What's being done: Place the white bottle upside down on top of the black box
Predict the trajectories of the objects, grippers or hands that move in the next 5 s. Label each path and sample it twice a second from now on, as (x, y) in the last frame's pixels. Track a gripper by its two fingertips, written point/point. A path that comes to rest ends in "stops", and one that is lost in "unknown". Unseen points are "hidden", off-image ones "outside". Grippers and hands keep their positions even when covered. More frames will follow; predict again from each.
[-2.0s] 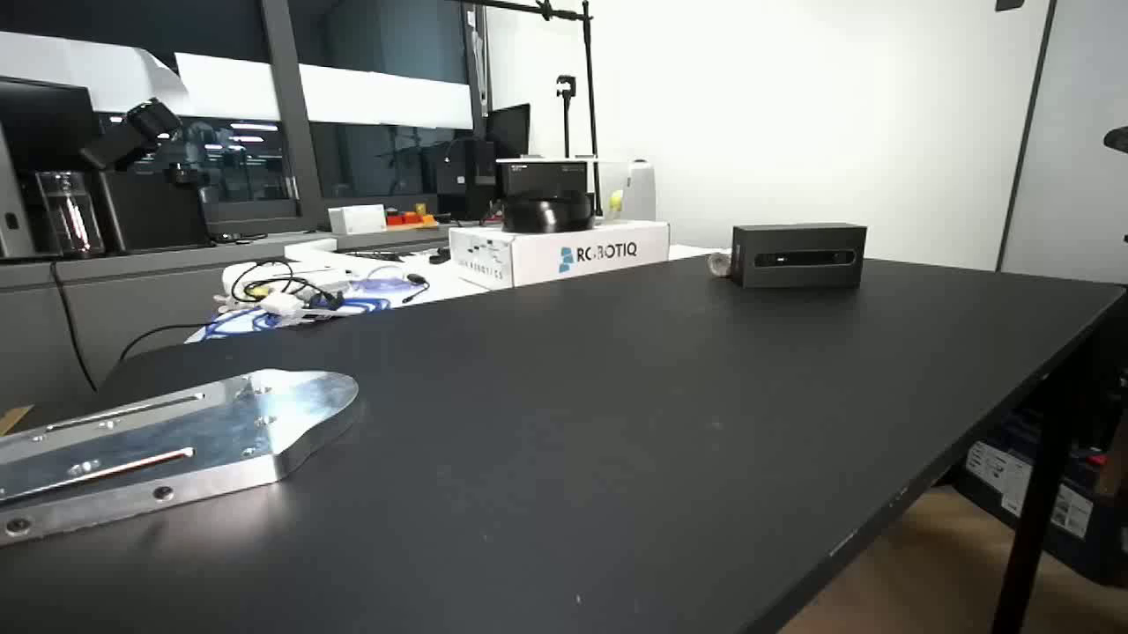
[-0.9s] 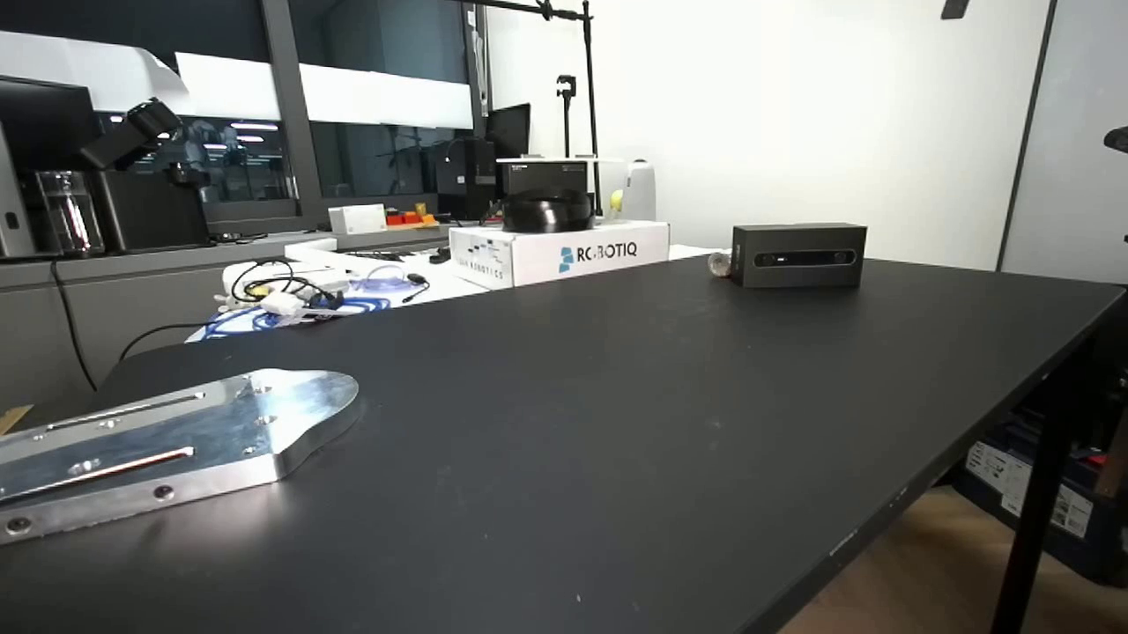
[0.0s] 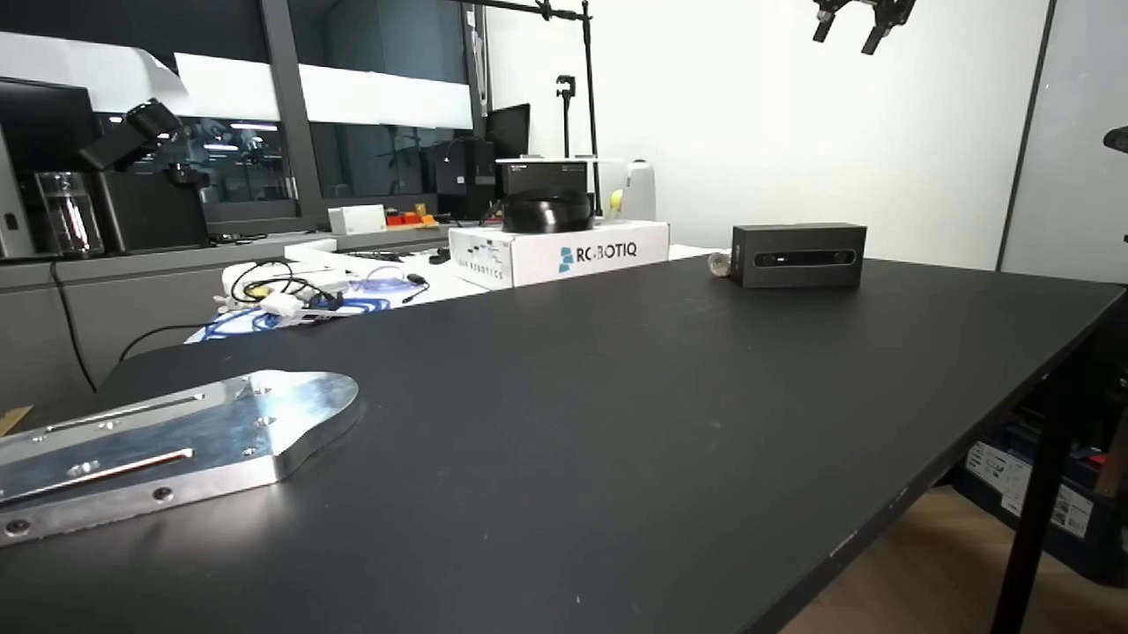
gripper: (865, 53)/(820, 42) (863, 53)/(819, 43) (825, 83)/(776, 78) (788, 121)/(742, 114) (768, 155)/(727, 146) (768, 153)/(727, 143) (766, 157)/(725, 148) (738, 205)/(699, 193) (739, 237)/(698, 228) (764, 233)/(722, 230) (760, 240)/(719, 235)

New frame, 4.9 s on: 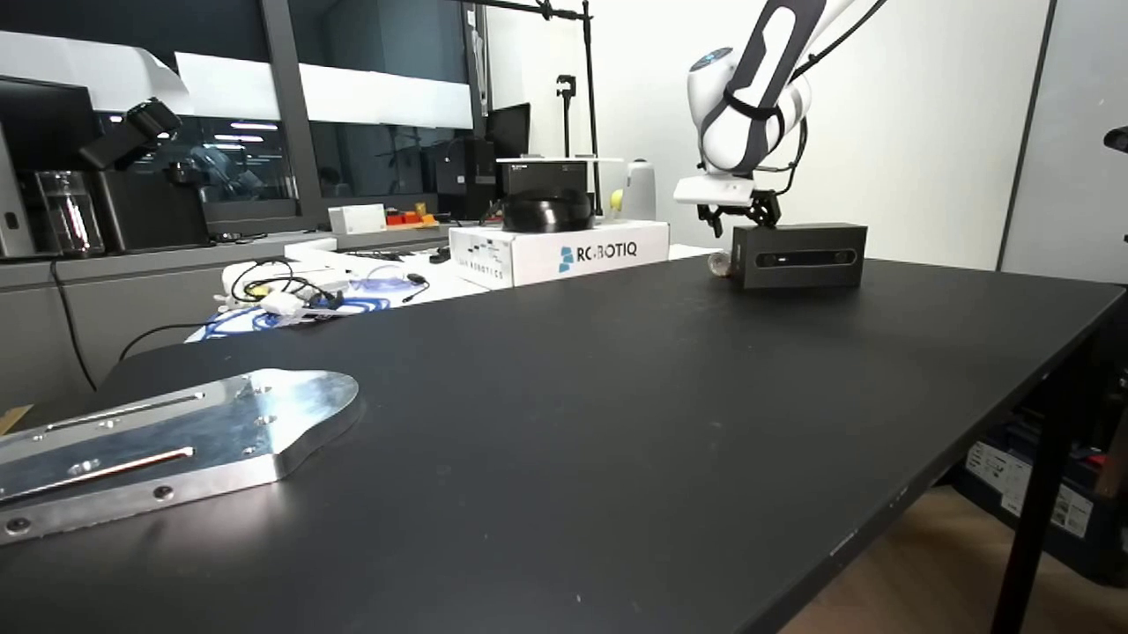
white bottle: (731, 262) (731, 262) (731, 262) (731, 262) (731, 262) (731, 262) (731, 262) (723, 259) (684, 229) (653, 198) (659, 185)
gripper: (762, 239)/(720, 235) (758, 239)/(717, 232) (757, 239)/(716, 233) (760, 237)/(717, 236) (761, 234)/(719, 232) (765, 245)/(724, 242) (759, 260)/(722, 257) (739, 263)/(714, 260) (699, 237)/(675, 232) (660, 200)/(635, 193) (676, 198)/(646, 198)

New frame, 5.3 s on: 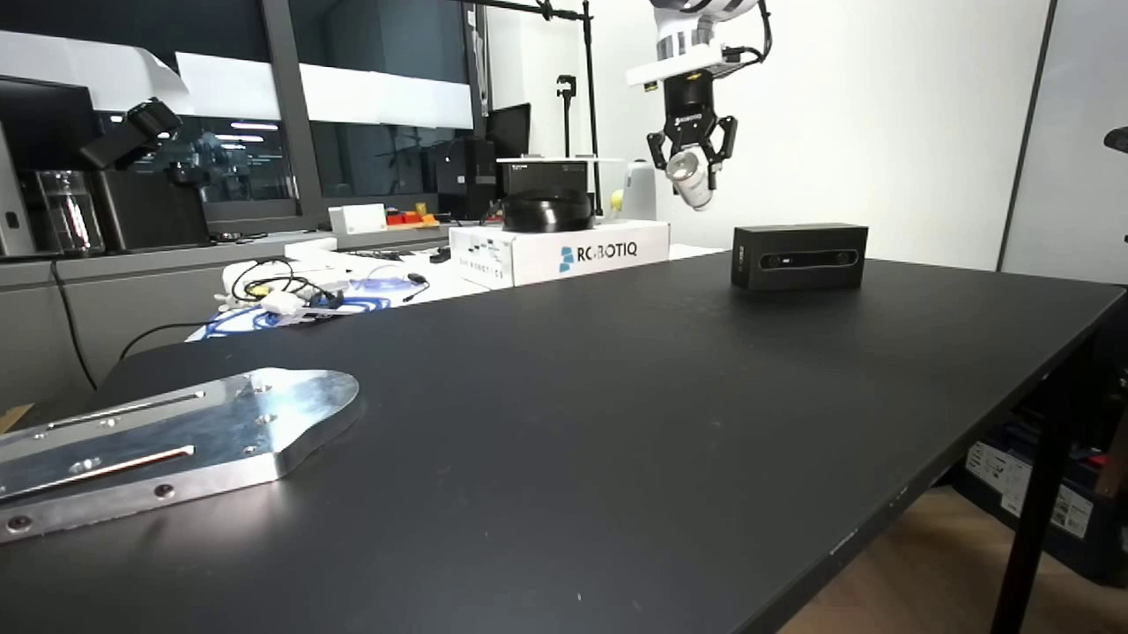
white bottle: (689, 180) (723, 182) (747, 160) (761, 167) (766, 169) (785, 165) (822, 152) (845, 143) (846, 145) (844, 158) (837, 184)
gripper: (710, 192)/(679, 196) (740, 195)/(707, 200) (764, 174)/(729, 176) (780, 184)/(745, 188) (778, 183)/(743, 187) (803, 178)/(768, 180) (839, 168)/(805, 166) (863, 157)/(828, 153) (860, 160)/(825, 156) (858, 175)/(823, 172) (851, 200)/(816, 196)

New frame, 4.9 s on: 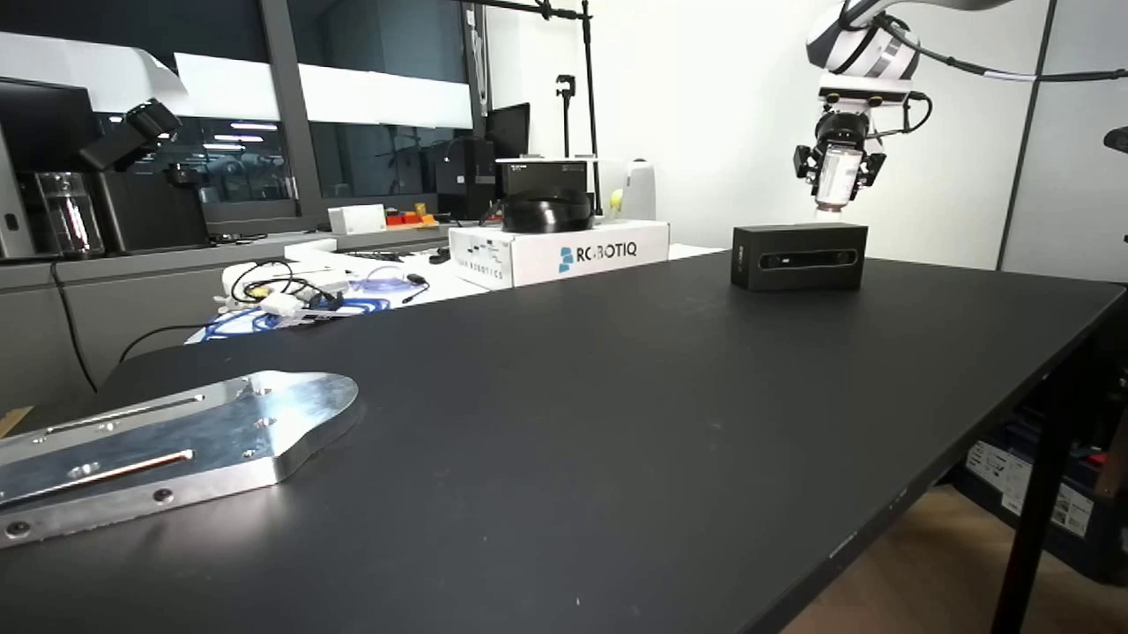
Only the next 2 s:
gripper: (851, 199)/(817, 195) (850, 203)/(816, 199) (851, 204)/(817, 199) (864, 197)/(807, 188) (863, 174)/(806, 163)

